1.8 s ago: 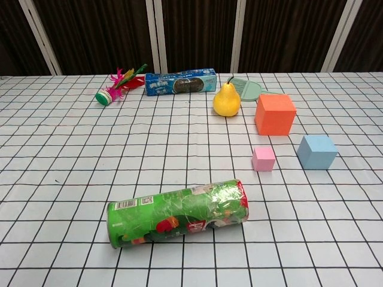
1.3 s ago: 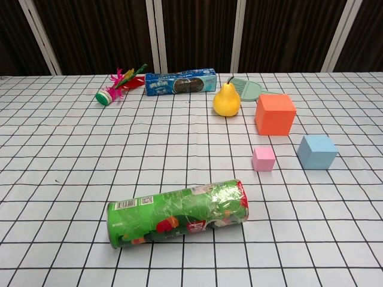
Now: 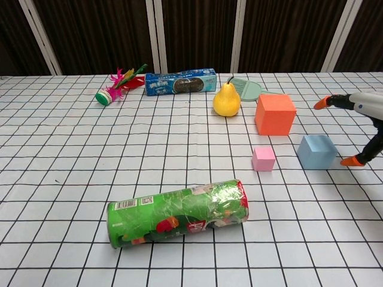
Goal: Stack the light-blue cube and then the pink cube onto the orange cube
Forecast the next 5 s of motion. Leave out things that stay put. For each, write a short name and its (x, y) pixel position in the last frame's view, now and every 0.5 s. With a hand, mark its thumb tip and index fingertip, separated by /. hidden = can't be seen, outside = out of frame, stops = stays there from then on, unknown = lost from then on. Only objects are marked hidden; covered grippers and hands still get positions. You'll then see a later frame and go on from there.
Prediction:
light-blue cube: (317, 152) (318, 153) (318, 155) (318, 154) (319, 152) (314, 139) (300, 91) (276, 85) (260, 86) (262, 85) (268, 84)
five-fingered robot hand: (342, 163)/(315, 108) (334, 166)/(314, 127) (326, 167)/(311, 138) (321, 161)/(309, 136) (321, 156)/(311, 136) (316, 142)/(306, 121) (302, 93)/(292, 74) (275, 87)/(268, 69) (260, 87)/(252, 70) (261, 86)/(254, 69) (267, 86)/(259, 69)

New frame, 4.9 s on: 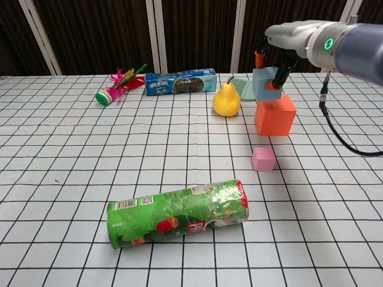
light-blue cube: (267, 84) (269, 87) (274, 87) (278, 88) (275, 89) (276, 90) (276, 89) (275, 90) (272, 93) stops
five-fingered robot hand: (266, 85)/(259, 68) (269, 88)/(261, 71) (274, 89)/(266, 72) (277, 90)/(270, 73) (274, 91)/(267, 74) (275, 92)/(267, 75) (275, 92)/(267, 75) (276, 91)/(267, 75) (276, 93)/(267, 75) stops

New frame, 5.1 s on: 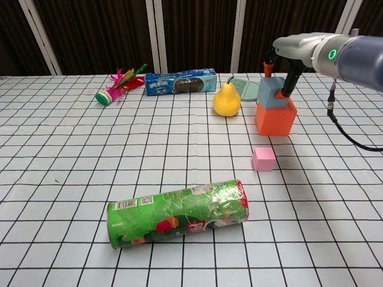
light-blue cube: (274, 93) (276, 90) (279, 89) (279, 88) (279, 90) (281, 91) (281, 92) (280, 91) stops
five-fingered robot hand: (276, 96)/(268, 78) (278, 92)/(271, 75) (280, 92)/(275, 75) (279, 91)/(274, 74) (280, 93)/(274, 75) (281, 94)/(276, 77) (282, 94)/(276, 78) (281, 94)/(275, 77) stops

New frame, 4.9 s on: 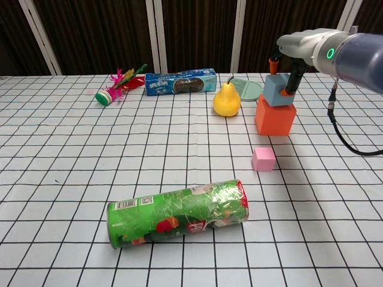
five-fingered robot hand: (281, 92)/(274, 75) (280, 93)/(273, 76) (281, 95)/(274, 78) (280, 95)/(274, 78) (281, 95)/(275, 76) (280, 96)/(272, 71) (295, 96)/(282, 52) (366, 108)/(345, 63) (362, 169)/(336, 123) (306, 180)/(290, 139) (284, 176)/(272, 137)

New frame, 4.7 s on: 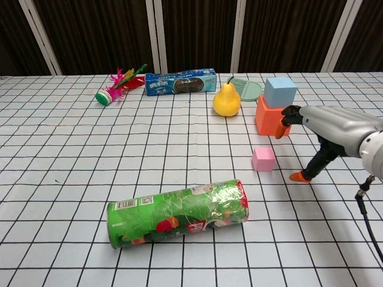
pink cube: (263, 159) (263, 159) (263, 159) (263, 159) (263, 159) (263, 159) (263, 159) (263, 160) (265, 159) (279, 152) (289, 118)
five-fingered robot hand: (291, 177)/(278, 138) (280, 175)/(269, 137) (272, 175)/(261, 138) (267, 176)/(257, 140) (265, 174)/(257, 143) (264, 174)/(258, 146) (262, 171)/(258, 147) (261, 168)/(259, 149) (262, 164)/(261, 148) (275, 157)/(274, 141) (285, 122)/(285, 105)

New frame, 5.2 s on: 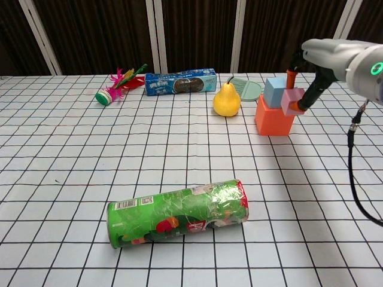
pink cube: (293, 102) (282, 80) (278, 69) (281, 62) (288, 64) (286, 70) (286, 72) (285, 71) (285, 68) (272, 68) (271, 68)
five-fingered robot hand: (290, 105)/(290, 88) (277, 83)/(277, 69) (273, 72)/(273, 59) (277, 65)/(273, 52) (284, 67)/(279, 55) (283, 72)/(278, 60) (281, 75)/(278, 63) (280, 74)/(276, 62) (280, 70)/(277, 59) (266, 67)/(265, 57) (266, 67)/(266, 57)

